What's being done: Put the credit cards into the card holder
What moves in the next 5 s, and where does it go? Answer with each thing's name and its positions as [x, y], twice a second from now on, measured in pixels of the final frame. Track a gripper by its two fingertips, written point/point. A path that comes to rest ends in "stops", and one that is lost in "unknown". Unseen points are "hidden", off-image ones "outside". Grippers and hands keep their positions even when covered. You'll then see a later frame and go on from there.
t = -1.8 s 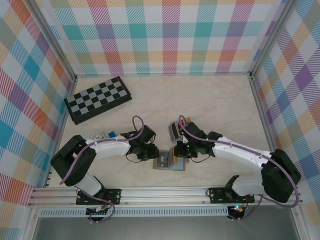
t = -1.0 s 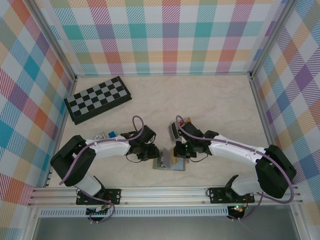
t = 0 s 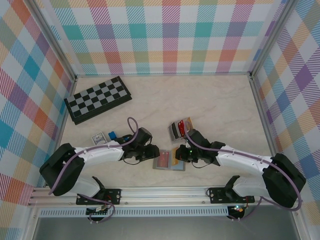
gold credit card: [175, 156] [173, 157] [170, 157] [169, 158] [166, 160] [164, 160] stops
robot's left gripper: [151, 156]/[158, 154] [152, 158]/[158, 157] [153, 158]/[157, 157] [154, 158]/[157, 157] [154, 158]/[157, 157] [155, 158]/[158, 157] [155, 158]/[158, 157] [153, 158]/[157, 156] [153, 142]/[160, 139] [154, 138]/[160, 134] [153, 138]/[159, 135]
robot's right gripper: [176, 156]/[176, 156] [172, 157]/[173, 157] [170, 158]/[170, 158] [171, 159]/[171, 159] [167, 160]/[168, 160] [166, 161]/[170, 162] [167, 162]/[168, 163] [167, 158]/[171, 159] [177, 130]/[182, 130] [173, 128]/[179, 127] [175, 129]/[180, 127]

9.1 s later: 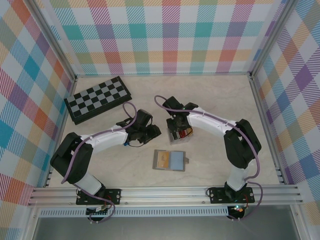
clear card stand with cards: [181, 133] [180, 133] [180, 133] [179, 133] [178, 133] [177, 134] [176, 134] [175, 134] [175, 133] [174, 133] [173, 134]
black credit card: [177, 131] [176, 131] [176, 131] [175, 131] [174, 132] [173, 133] [172, 133] [170, 133] [170, 132] [170, 132] [168, 133]
gold credit card: [189, 127] [188, 127] [188, 127] [187, 127] [186, 128] [185, 128] [184, 129] [183, 129] [183, 128] [182, 128] [181, 129]
robot's left gripper: [152, 137]/[158, 134] [152, 138]/[158, 134] [152, 138]/[158, 134] [152, 138]/[158, 134] [152, 138]/[158, 134] [151, 137]/[158, 134] [147, 136]/[154, 133] [147, 137]/[153, 133] [146, 137]/[152, 133] stops
robot's right gripper: [173, 128]/[178, 127] [173, 131]/[177, 130] [168, 131]/[173, 130] [170, 131]/[177, 129] [171, 132]/[176, 131] [167, 133]/[172, 132] [164, 134]/[170, 133] [168, 131]/[170, 130] [166, 132]/[170, 131] [164, 133]/[168, 132] [162, 132]/[166, 131]

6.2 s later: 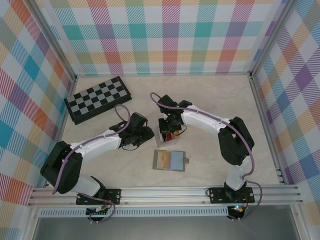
black credit card: [163, 133] [163, 128] [162, 130] [165, 130] [169, 125] [167, 125] [164, 141] [165, 153] [167, 158] [169, 159] [170, 160]
robot's left gripper: [144, 139]/[151, 135] [142, 138]/[148, 134] [138, 138]/[145, 134] [142, 138]/[149, 134] [160, 127]/[164, 121] [165, 123]/[166, 122] [162, 134]/[162, 134] [163, 156]/[163, 156] [166, 158]/[166, 158] stops
robot's right gripper: [164, 131]/[164, 131] [166, 125]/[166, 125] [162, 130]/[162, 130] [166, 131]/[166, 131] [175, 125]/[175, 125] [172, 122]/[172, 122] [180, 137]/[188, 140] [181, 156]/[191, 159] [181, 159]/[190, 161] [184, 160]/[188, 160] [184, 160]/[187, 160]

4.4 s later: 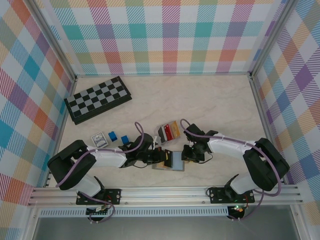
robot's left gripper: [167, 158]/[167, 158] [168, 159]/[168, 159] [168, 160]/[170, 159] [166, 160]/[167, 160] [169, 161]/[171, 160] [164, 154]/[170, 154] [149, 140]/[156, 137] [154, 137]/[159, 134] [156, 137]/[158, 136] stops
robot's right gripper: [184, 160]/[188, 160] [184, 160]/[187, 160] [184, 160]/[187, 160] [184, 160]/[186, 160] [184, 160]/[186, 160] [183, 150]/[190, 151] [176, 134]/[183, 134] [175, 128]/[184, 128] [171, 129]/[176, 129] [167, 129]/[173, 129] [167, 128]/[172, 129]

